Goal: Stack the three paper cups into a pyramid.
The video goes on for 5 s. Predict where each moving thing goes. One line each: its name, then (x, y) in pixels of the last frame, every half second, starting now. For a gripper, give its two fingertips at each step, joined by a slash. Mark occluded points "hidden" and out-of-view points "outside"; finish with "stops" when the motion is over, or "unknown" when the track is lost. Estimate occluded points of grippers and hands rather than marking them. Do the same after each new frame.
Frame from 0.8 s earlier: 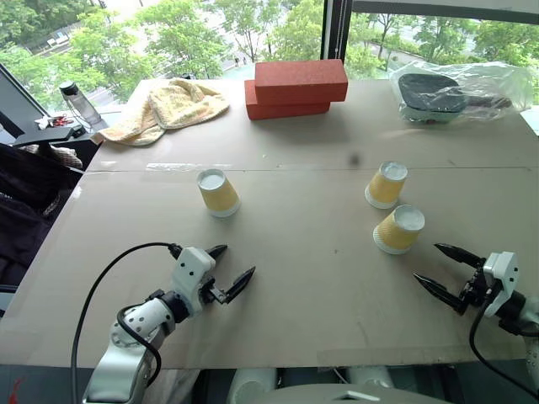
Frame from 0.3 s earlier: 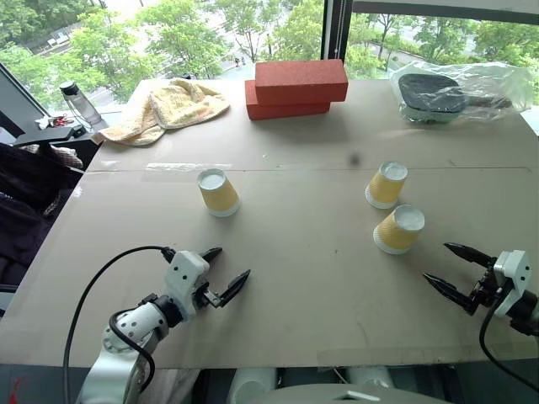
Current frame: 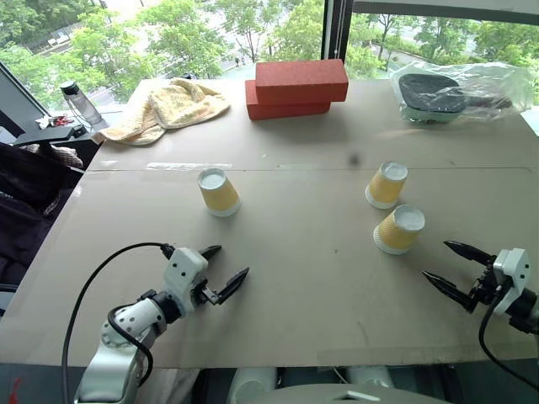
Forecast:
yellow paper cup: (398, 230) (398, 226) (391, 222) (388, 221) (387, 221) (349, 213) (316, 209) (310, 210) stops
yellow paper cup: (385, 183) (385, 183) (385, 183) (385, 183) (385, 183) (385, 183) (385, 183) (385, 183) (385, 183) (386, 181) (360, 203)
left gripper: (221, 246)/(249, 268) (237, 217)/(258, 252) (249, 201)/(265, 242) (258, 197)/(271, 241) (263, 193)/(274, 242) (251, 189)/(262, 239) (230, 195)/(244, 242) (237, 181)/(251, 226) (247, 162)/(261, 205) (243, 164)/(258, 205) (241, 180)/(252, 224)
right gripper: (422, 271)/(443, 242) (403, 230)/(428, 205) (382, 224)/(412, 205) (374, 218)/(407, 201) (375, 214)/(405, 201) (339, 208)/(363, 192) (305, 205)/(330, 180) (339, 185)/(372, 163) (365, 169)/(401, 157) (372, 165)/(400, 158) (347, 192)/(369, 178)

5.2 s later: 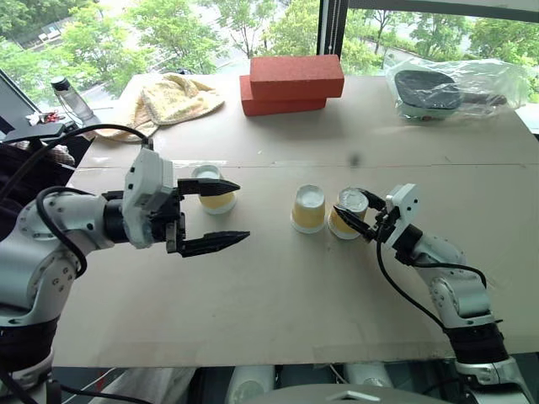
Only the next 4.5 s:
yellow paper cup: (216, 191) (216, 191) (216, 191) (216, 191) (219, 189) (243, 177) (323, 163) (342, 178) stops
left gripper: (241, 187)/(250, 233) (240, 187)/(250, 232) (184, 162)/(222, 183) (191, 169)/(229, 181) (201, 172)/(233, 177) (228, 160)/(259, 167) (322, 138)/(343, 163) (341, 152)/(361, 181) (346, 151)/(361, 190) (277, 162)/(291, 198)
right gripper: (334, 206)/(355, 188) (327, 214)/(352, 189) (355, 212)/(377, 177) (358, 218)/(374, 176) (357, 220)/(371, 177) (362, 219)/(376, 177) (384, 222)/(402, 184) (391, 236)/(409, 199) (392, 238)/(411, 202) (395, 242)/(414, 210)

